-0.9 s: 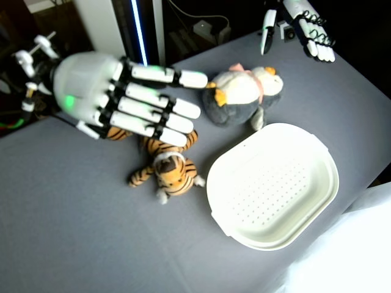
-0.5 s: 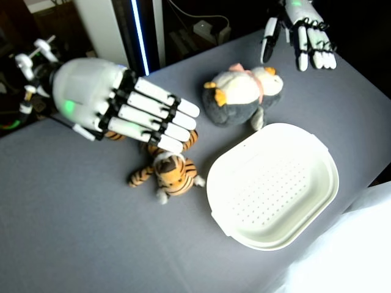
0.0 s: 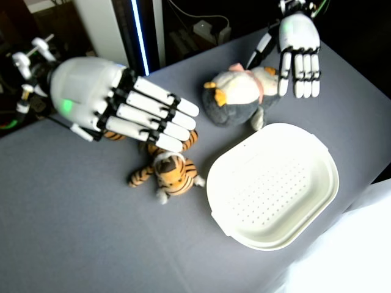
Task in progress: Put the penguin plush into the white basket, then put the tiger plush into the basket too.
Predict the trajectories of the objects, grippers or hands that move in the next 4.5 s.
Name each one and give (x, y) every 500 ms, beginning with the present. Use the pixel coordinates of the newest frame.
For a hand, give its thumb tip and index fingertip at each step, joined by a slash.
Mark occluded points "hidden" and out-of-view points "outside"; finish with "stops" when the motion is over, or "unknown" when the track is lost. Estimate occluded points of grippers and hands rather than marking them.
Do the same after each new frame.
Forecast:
grey and white penguin plush: (243, 96) (250, 92) (270, 75) (313, 103) (318, 126) (320, 132) stops
orange striped tiger plush: (161, 154) (161, 154) (161, 154) (161, 154) (161, 154) (161, 154) (161, 154) (161, 154) (156, 153) (227, 165)
left five-fingered robot hand: (156, 99)/(197, 112) (152, 102)/(192, 117) (151, 102)/(191, 117) (150, 102)/(190, 119) (147, 105)/(186, 123) (144, 101)/(183, 113) (139, 87)/(179, 91) (145, 109)/(183, 128) (150, 117)/(167, 138) (211, 122)/(241, 126)
right five-fingered robot hand: (248, 69)/(282, 95) (255, 66)/(275, 94) (272, 50)/(294, 73) (308, 69)/(346, 99) (308, 98)/(344, 130) (288, 99)/(336, 118) (257, 68)/(312, 60) (257, 53)/(326, 25) (257, 49)/(327, 24) (257, 49)/(328, 26)

